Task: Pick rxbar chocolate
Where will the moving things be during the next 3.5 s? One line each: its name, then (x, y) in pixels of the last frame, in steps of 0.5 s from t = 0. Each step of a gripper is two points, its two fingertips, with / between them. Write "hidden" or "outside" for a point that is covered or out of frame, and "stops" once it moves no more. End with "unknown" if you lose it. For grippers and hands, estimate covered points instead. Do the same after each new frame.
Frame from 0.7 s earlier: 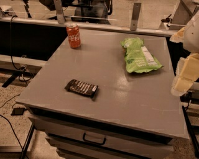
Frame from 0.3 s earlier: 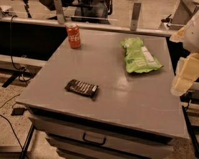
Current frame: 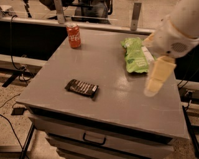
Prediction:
black chocolate RXBAR: (82, 88) (82, 88) (82, 88) (82, 88) (82, 88) (82, 87) (83, 84) (84, 82)
robot gripper: (149, 94)/(143, 43) (112, 97)/(108, 52) (90, 101)/(89, 59) (80, 105)/(82, 65) (79, 104)/(83, 74) (81, 100)/(84, 80) (84, 93)/(86, 78) (86, 88)/(88, 76)

